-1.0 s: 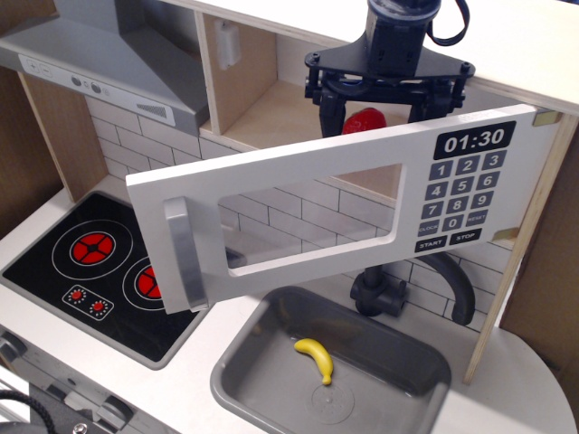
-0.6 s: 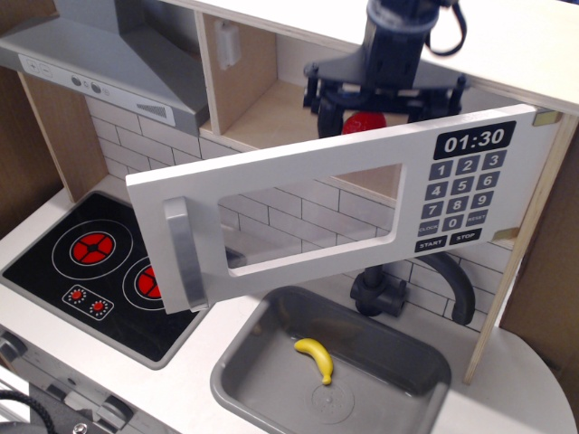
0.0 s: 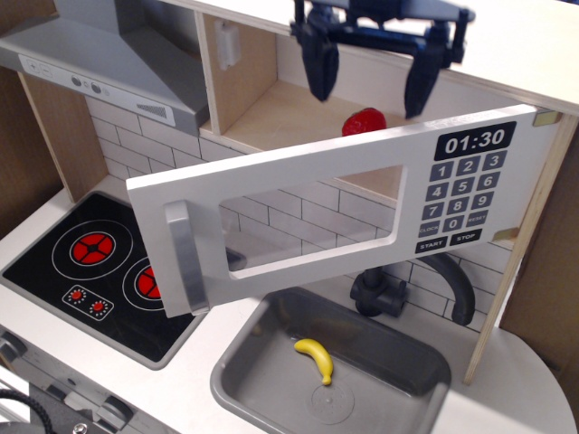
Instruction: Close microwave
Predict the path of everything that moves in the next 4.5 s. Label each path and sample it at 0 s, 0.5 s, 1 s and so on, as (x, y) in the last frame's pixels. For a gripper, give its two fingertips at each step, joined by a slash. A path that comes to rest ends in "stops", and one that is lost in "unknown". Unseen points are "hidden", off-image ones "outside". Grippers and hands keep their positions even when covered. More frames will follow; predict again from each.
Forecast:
white microwave door: (349, 208) (349, 208) (346, 201) (344, 174) (344, 169) (344, 169) (349, 156) (357, 141) (364, 125) (364, 125)
black robot gripper: (322, 100)/(411, 118) (289, 115)/(372, 143) (297, 134)/(375, 170) (304, 103)/(385, 133) (301, 149)/(386, 181) (312, 234)/(390, 261) (307, 222)/(379, 246) (298, 187)/(365, 207) (289, 152)/(351, 168) (289, 152)/(351, 168)

